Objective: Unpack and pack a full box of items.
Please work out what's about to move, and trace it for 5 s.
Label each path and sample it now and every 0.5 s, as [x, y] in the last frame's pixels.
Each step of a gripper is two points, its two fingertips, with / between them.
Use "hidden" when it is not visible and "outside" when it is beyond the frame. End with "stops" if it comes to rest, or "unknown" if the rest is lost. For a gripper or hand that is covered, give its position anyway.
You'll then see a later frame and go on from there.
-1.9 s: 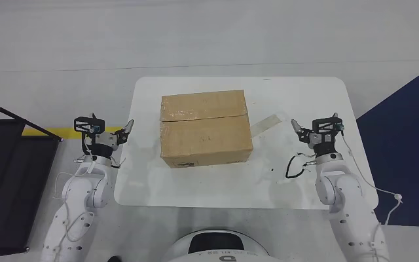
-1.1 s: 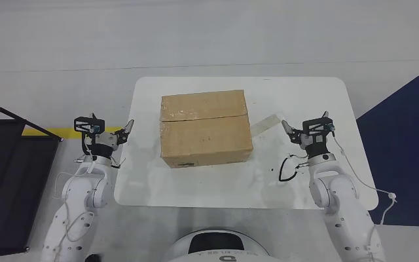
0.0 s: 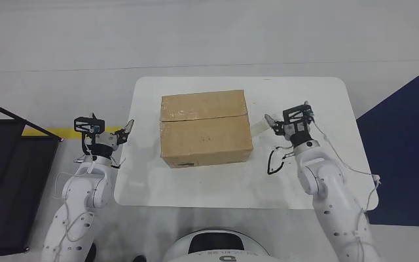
robot's right gripper: [263, 115]/[303, 103] [250, 120]/[284, 101] [245, 125]/[272, 101] [249, 139]/[261, 108] [258, 128]/[278, 104] [249, 121]/[272, 102] [242, 123]/[266, 101] [250, 118]/[274, 100] [240, 121]/[264, 100] [247, 147]/[260, 116] [249, 161]/[261, 131]

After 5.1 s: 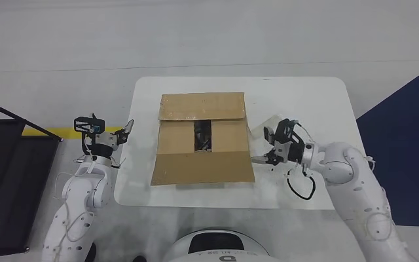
robot's left gripper: [90, 115]/[134, 121] [90, 115]/[134, 121] [90, 115]/[134, 121] [90, 115]/[134, 121] [90, 115]/[134, 121] [90, 115]/[134, 121] [96, 102]/[142, 114] [178, 95]/[200, 129] [198, 77]/[221, 112] [230, 84]/[247, 120] [208, 69]/[239, 100]
robot's right gripper: [249, 160]/[262, 131] [255, 150]/[272, 123] [240, 130]/[260, 108] [235, 114]/[263, 94] [231, 86]/[265, 74] [218, 85]/[249, 71] [233, 99]/[259, 84] [264, 122]/[288, 113] [270, 121]/[293, 114] [301, 127]/[321, 122] [304, 120]/[327, 108]

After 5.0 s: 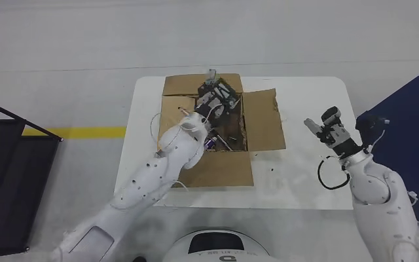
brown cardboard box: [204, 130] [204, 130] [204, 130] [210, 130] stops
robot's left gripper: [208, 69]/[239, 100] [99, 117]/[145, 123] [112, 128]/[152, 136] [134, 118]/[170, 130] [125, 124]/[163, 132] [87, 157]/[128, 153] [79, 159]/[121, 153] stops
robot's right gripper: [304, 120]/[327, 108] [239, 119]/[262, 88] [221, 129]/[245, 96] [210, 131]/[230, 98] [195, 130]/[213, 96] [159, 156]/[172, 115] [159, 144]/[176, 102] [174, 140]/[193, 104] [205, 129]/[234, 112] [203, 123]/[231, 111] [209, 119]/[223, 114]

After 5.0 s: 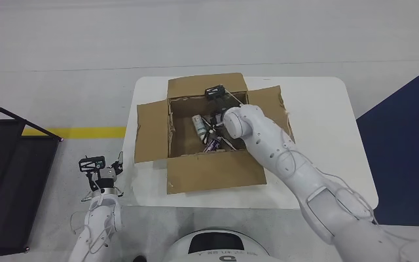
black round jar: [218, 119] [217, 118] [248, 109] [323, 134] [314, 150] [308, 151] [308, 151] hidden hidden [308, 151] [308, 151]
robot's right gripper: [209, 119]/[223, 114] [203, 115]/[216, 110] [237, 100]/[253, 95] [323, 131]/[337, 138] [307, 145]/[319, 152] [300, 144]/[318, 153] [314, 127]/[349, 138] [238, 120]/[273, 104] [214, 140]/[237, 118] [227, 142]/[242, 124] [235, 140]/[240, 131]

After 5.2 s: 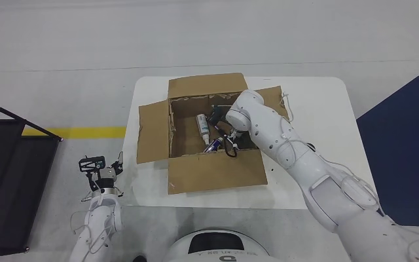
brown cardboard box: [213, 130] [213, 130] [213, 130] [219, 130] [221, 130] stops
purple cosmetic pen: [222, 133] [222, 133] [222, 133] [227, 133] [229, 132] stops
blue tube: [213, 145] [213, 145] [213, 145] [218, 145] [221, 145] stops
robot's right gripper: [235, 140]/[240, 131] [235, 140]/[240, 131] [233, 140]/[239, 130] [231, 149]/[247, 120] [232, 145]/[242, 127] [236, 142]/[243, 131] [237, 133]/[237, 133] [241, 143]/[247, 133] [247, 139]/[249, 135] [241, 132]/[241, 132] [244, 143]/[252, 133]

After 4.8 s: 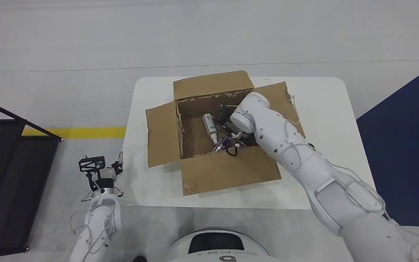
brown cardboard box: [223, 130] [225, 130] [225, 130] [225, 130] [225, 130] [226, 130] [227, 130] [227, 130] [230, 130] [237, 130] [238, 130]
small white bottle: [210, 128] [212, 128] [212, 128] [212, 128] [213, 128] [213, 128] [213, 128] [213, 128] [216, 128] [222, 128] [223, 128]
blue tube: [222, 145] [223, 145] [223, 145] [223, 145] [224, 145] [225, 145] [226, 145] [226, 145] [228, 145] [235, 145] [236, 145]
robot's right gripper: [244, 138]/[248, 133] [244, 144]/[252, 135] [245, 138]/[246, 138] [247, 136]/[248, 136] [245, 141]/[255, 131] [245, 141]/[255, 131] [245, 141]/[255, 131] [245, 141]/[255, 131] [245, 141]/[255, 131] [241, 143]/[268, 122] [248, 140]/[261, 130]

